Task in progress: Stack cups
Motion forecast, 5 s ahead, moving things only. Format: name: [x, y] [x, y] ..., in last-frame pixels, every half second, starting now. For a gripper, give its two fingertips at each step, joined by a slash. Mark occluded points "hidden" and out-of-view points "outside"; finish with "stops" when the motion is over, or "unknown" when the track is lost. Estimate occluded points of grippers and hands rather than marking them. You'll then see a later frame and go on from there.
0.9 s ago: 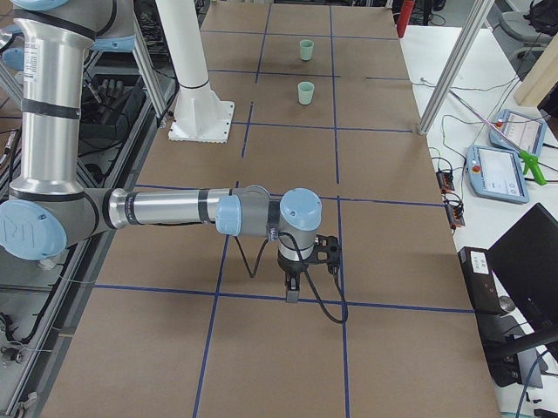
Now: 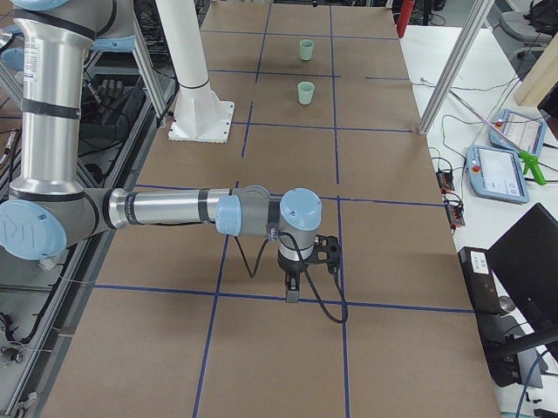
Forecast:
mint green cup: [306, 50] [306, 50] [306, 50] [306, 50] [305, 50] [305, 50] [305, 51] [308, 52] [316, 54] [325, 57] [318, 67]
right gripper: outside [315, 18]/[315, 15] [314, 30]/[314, 26] [313, 40]/[313, 37] [310, 43]/[310, 40] [306, 45]/[306, 43] [305, 47]/[305, 45] [308, 48]/[308, 46] [316, 49]/[316, 48] [323, 53]/[324, 50] [317, 60]/[318, 57]

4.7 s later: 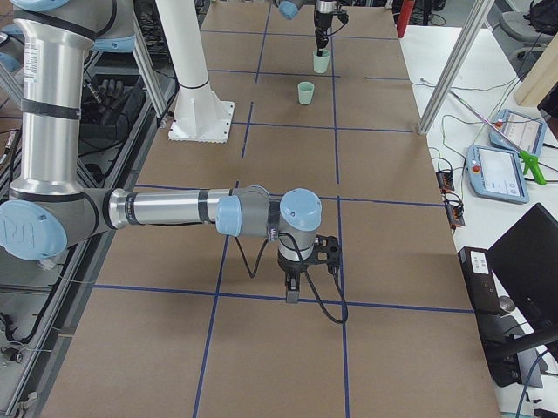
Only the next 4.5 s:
mint green cup: [321, 61] [315, 72] [310, 82] [306, 90] stops
right gripper: [319, 57]/[320, 54] [315, 62]/[317, 59] [311, 68]/[313, 64] [310, 70]/[312, 66] [314, 64]/[315, 59] outside outside outside outside outside

